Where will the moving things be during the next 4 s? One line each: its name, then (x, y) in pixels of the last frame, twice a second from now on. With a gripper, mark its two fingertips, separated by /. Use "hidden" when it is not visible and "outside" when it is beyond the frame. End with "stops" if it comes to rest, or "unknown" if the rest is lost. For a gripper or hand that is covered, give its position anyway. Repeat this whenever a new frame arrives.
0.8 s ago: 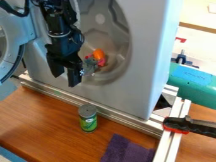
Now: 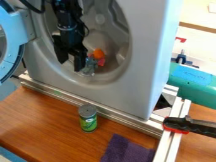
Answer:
grey plush mouse: (91, 65) (90, 66) (89, 68) (78, 73) (61, 92) (44, 110) (28, 129) (29, 129) (30, 129)
orange toy carrot: (99, 56) (98, 57) (95, 59) (92, 64) (92, 64) (91, 64) (90, 64) stops
black robot gripper: (63, 62)/(78, 71) (73, 73)/(86, 79) (78, 81)/(85, 83) (65, 86)/(69, 87) (48, 103)/(52, 105) (31, 121)/(35, 123) (15, 139)/(19, 140) (31, 118)/(40, 122) (47, 96)/(62, 104)

